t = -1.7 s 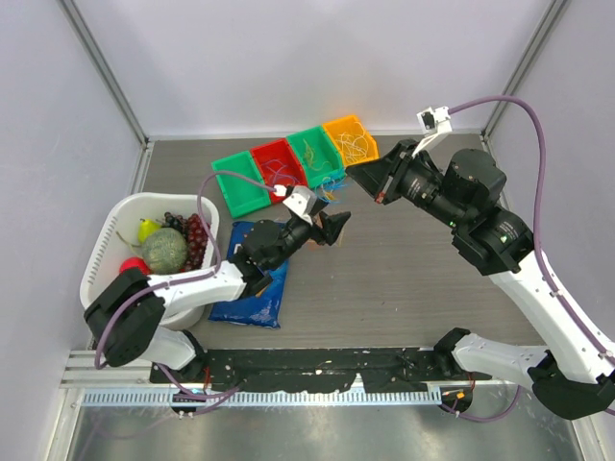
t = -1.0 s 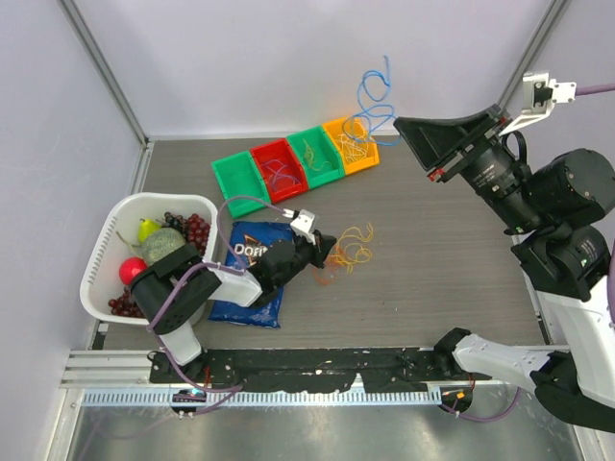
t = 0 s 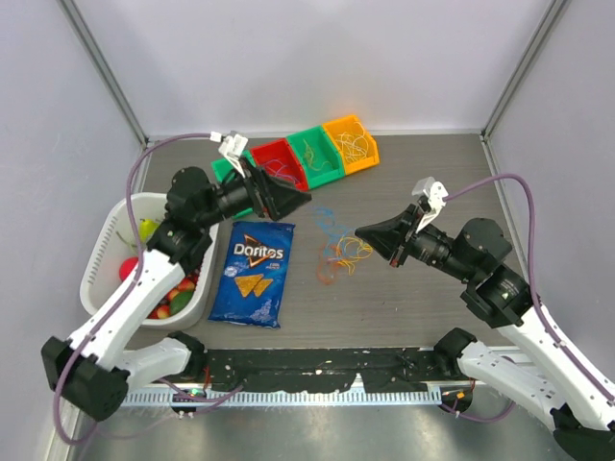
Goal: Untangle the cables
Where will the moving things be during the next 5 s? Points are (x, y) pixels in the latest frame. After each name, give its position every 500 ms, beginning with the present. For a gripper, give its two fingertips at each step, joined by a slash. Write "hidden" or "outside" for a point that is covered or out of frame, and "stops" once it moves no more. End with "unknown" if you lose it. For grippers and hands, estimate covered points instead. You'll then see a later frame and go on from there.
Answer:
blue cable: (330, 229) (328, 233) (327, 234) (326, 236) (325, 233) (308, 218) (313, 229) (310, 230) (300, 210) (288, 182) (283, 170)
robot's left gripper: (296, 187)/(312, 196) (321, 205)/(319, 203) (312, 216)/(315, 221) (311, 228)/(317, 232) (314, 226)/(314, 226) (306, 214)/(306, 214) (306, 212)/(306, 212) (294, 189)/(294, 189) (283, 190)/(290, 191) (222, 192)/(255, 191) (240, 151)/(272, 148)
robot's right gripper: (356, 229)/(356, 229) (352, 230)/(352, 230) (350, 229)/(350, 229) (350, 229)/(350, 229) (353, 230)/(353, 230) (341, 248)/(356, 235) (327, 232)/(339, 225) (325, 230)/(325, 230) (325, 209)/(325, 209) (311, 169)/(311, 169) (301, 147)/(301, 147)

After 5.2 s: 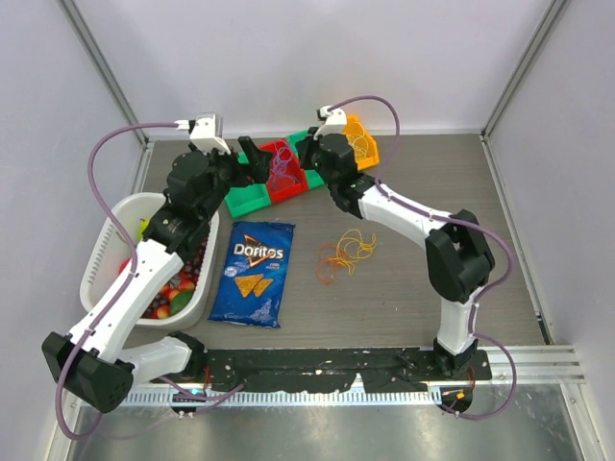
orange cable: (328, 265) (328, 265) (328, 265) (328, 265) (328, 265) (328, 265) (330, 257) (322, 224) (317, 198) (302, 195) (295, 195)
yellow cable: (354, 249) (354, 249) (354, 249) (354, 249) (354, 249) (352, 249) (351, 247) (356, 240) (375, 230) (392, 238) (387, 246)
robot's left gripper: (239, 153)/(271, 152) (227, 153)/(260, 154) (227, 154)/(260, 156) (272, 173)/(297, 174) (316, 228)/(334, 224) (316, 248)/(329, 245) (325, 245)/(326, 245) (297, 183)/(297, 183) (286, 178)/(286, 178) (268, 172)/(268, 172) (265, 170)/(265, 170)
robot's right gripper: (298, 145)/(298, 145) (285, 148)/(288, 148) (292, 174)/(306, 171) (359, 214)/(376, 216) (355, 239)/(373, 240) (352, 243)/(371, 244) (356, 248)/(367, 250) (390, 246)/(391, 246) (430, 245)/(430, 245) (484, 250)/(484, 251) (463, 245)/(465, 247)

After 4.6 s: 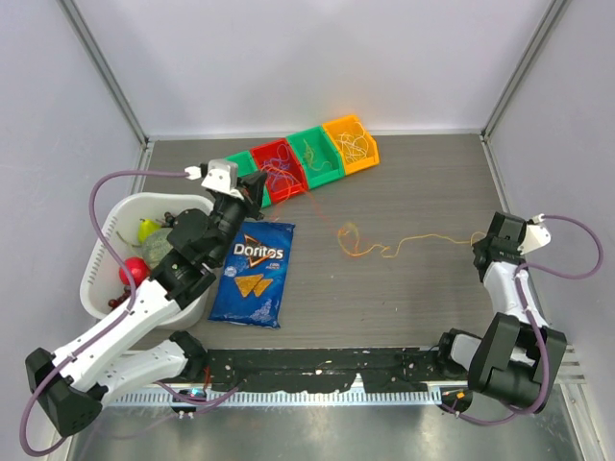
orange cable: (295, 195) (294, 195) (294, 195) (293, 195) (289, 194) (266, 199) (257, 198) (262, 196) (270, 196) (284, 194) (295, 189)
yellow cable: (396, 243) (384, 248) (371, 253) (361, 256) (362, 258) (363, 264) (344, 266) (332, 265) (342, 262) (370, 251) (419, 234)
robot's left gripper: (264, 171)/(264, 171) (268, 171)/(269, 171) (271, 172)/(271, 172) (269, 171)/(269, 171) (261, 169)/(261, 169) (225, 165)/(225, 165) (235, 167)/(235, 167) (239, 167)/(239, 167) (240, 168)/(240, 168) (230, 167)/(230, 167) (232, 167)/(232, 167)
robot's right gripper: (485, 252)/(486, 252) (444, 234)/(458, 245) (347, 253)/(368, 249) (358, 247)/(381, 246) (380, 258)/(380, 258) (464, 258)/(464, 258) (389, 229)/(405, 233) (316, 250)/(326, 247) (306, 249)/(306, 249) (433, 227)/(433, 227) (474, 243)/(474, 243)

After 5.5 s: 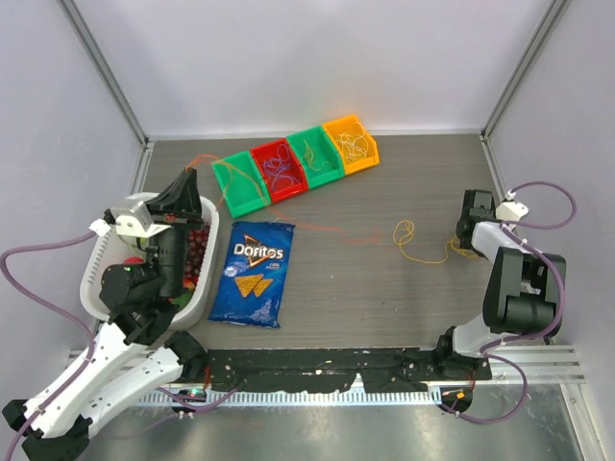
orange cable: (267, 202) (248, 205) (276, 200) (279, 202) (280, 201) (296, 205) (344, 223) (363, 223) (353, 226) (319, 231) (309, 244)
robot's left gripper: (196, 167)/(196, 167) (235, 169)/(235, 169) (261, 172)/(261, 172) (262, 172)/(262, 172) (260, 172)/(260, 172) (267, 169)/(267, 170) (333, 216)/(333, 216) (334, 217)/(346, 226) (300, 196)/(330, 218) (324, 210)/(344, 247) (318, 211)/(337, 246)
robot's right gripper: (490, 252)/(490, 252) (474, 233)/(487, 243) (349, 217)/(371, 211) (272, 263)/(286, 246) (268, 247)/(277, 238) (298, 236)/(298, 236) (348, 202)/(348, 202) (356, 195)/(356, 195) (355, 195)/(355, 195) (308, 216)/(308, 216) (299, 233)/(299, 233)

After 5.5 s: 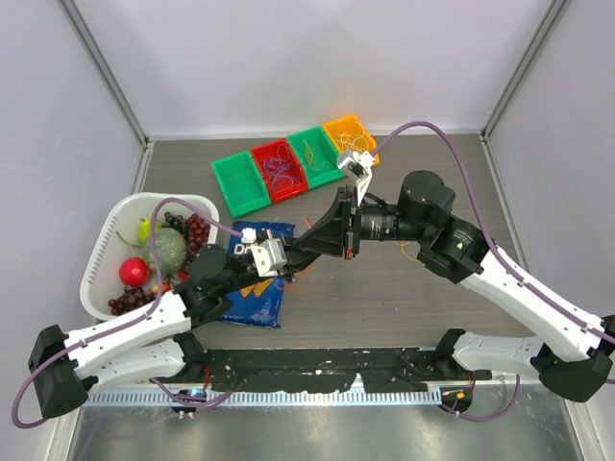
orange cable: (304, 257) (314, 259) (320, 254) (297, 215) (256, 168) (244, 180) (244, 185) (244, 188) stops
robot's left gripper: (333, 242)/(334, 244) (344, 240)/(344, 240) (348, 247)/(348, 248) (322, 198)/(323, 198) (254, 130)/(254, 130) (246, 136)/(246, 136) (239, 158)/(239, 157) (239, 168)/(239, 168) (242, 175)/(242, 175) (239, 182)/(248, 175) (225, 165)/(243, 153)
robot's right gripper: (295, 242)/(295, 242) (328, 238)/(328, 238) (344, 233)/(344, 233) (354, 222)/(376, 214) (373, 229)/(398, 224) (383, 236)/(407, 231) (370, 238)/(393, 233) (370, 240)/(392, 235) (368, 239)/(390, 235) (365, 240)/(387, 235) (354, 240)/(376, 236)

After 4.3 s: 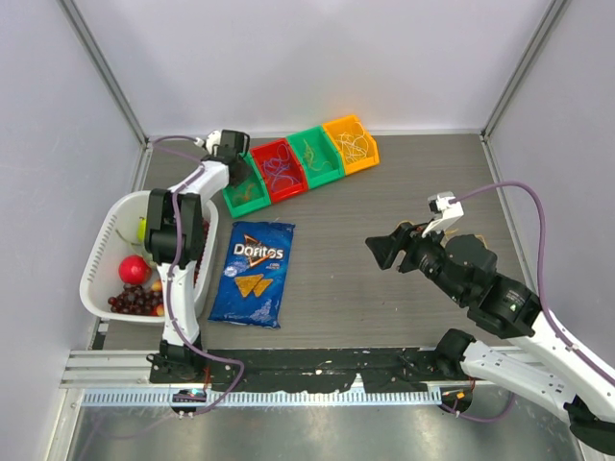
yellow cable: (439, 242) (439, 242) (439, 242) (435, 242) (403, 241) (354, 247) (355, 247) (342, 248) (336, 248) stops
robot's left gripper: (241, 180)/(247, 175) (228, 166)/(244, 155) (251, 167)/(275, 157) (301, 196)/(326, 204) (294, 186)/(321, 197) stops
robot's right gripper: (367, 239)/(389, 234) (359, 240)/(380, 235) (367, 229)/(391, 234) (460, 231)/(477, 251) (454, 234)/(459, 240) (366, 239)/(367, 240) (362, 227)/(385, 234) (359, 229)/(377, 238) (341, 228)/(362, 234) (324, 229)/(346, 234) (325, 238)/(347, 241)

